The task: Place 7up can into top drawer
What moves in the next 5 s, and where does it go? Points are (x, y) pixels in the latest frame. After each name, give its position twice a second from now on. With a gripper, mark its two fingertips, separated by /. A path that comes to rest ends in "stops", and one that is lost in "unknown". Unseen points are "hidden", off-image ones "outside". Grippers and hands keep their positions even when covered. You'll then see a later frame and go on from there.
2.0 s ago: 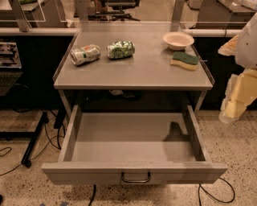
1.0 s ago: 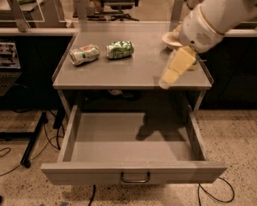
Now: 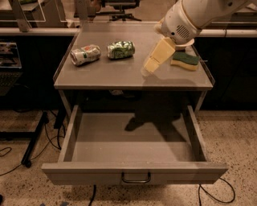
robot gripper with yellow fingers: (145, 72)/(155, 27) (131, 66)/(139, 22) (114, 60)/(119, 17) (105, 59)/(107, 17) (104, 60)/(107, 18) (97, 61)/(97, 21) (90, 62)/(87, 23) (87, 66)/(81, 29) (84, 70)/(76, 35) (81, 74)/(73, 41) (80, 77)/(71, 45)

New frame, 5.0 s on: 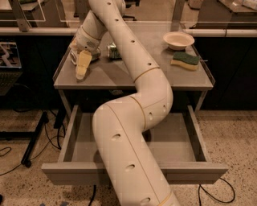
silver 7up can: (85, 55) (84, 61) (84, 62) (84, 61) (84, 61) (83, 61) (83, 55) (86, 49) (92, 47) (98, 46) (102, 50)
robot gripper with yellow fingers: (80, 77)/(71, 45) (80, 77)/(71, 45) (78, 76)/(71, 50) (76, 73)/(71, 55) (75, 72)/(71, 56) (74, 71)/(70, 55) (74, 66)/(71, 49) (76, 59)/(73, 42) (80, 56)/(78, 39) (83, 54)/(83, 36) (86, 58)/(87, 39)

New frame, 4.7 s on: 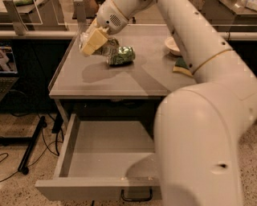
silver 7up can: (100, 45) (103, 52) (106, 59) (114, 71) (122, 82) (126, 97) (126, 101) (128, 110) (135, 119) (145, 128) (149, 131)
robot gripper with yellow fingers: (84, 53)/(85, 35) (87, 60)/(88, 41) (90, 68)/(90, 48) (96, 79)/(98, 59) (102, 90)/(106, 70) (103, 103)/(110, 82) (103, 107)/(111, 86) (104, 115)/(114, 94) (112, 122)/(123, 102) (124, 128)/(135, 110) (131, 129)/(142, 113)

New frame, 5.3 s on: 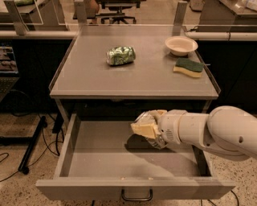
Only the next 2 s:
silver 7up can: (151, 130) (151, 138) (149, 144) (149, 148) (149, 148)
robot gripper with yellow fingers: (133, 128)/(144, 113) (134, 134)/(144, 122) (132, 139)/(143, 128) (131, 143)/(142, 133) (132, 143)/(143, 133)

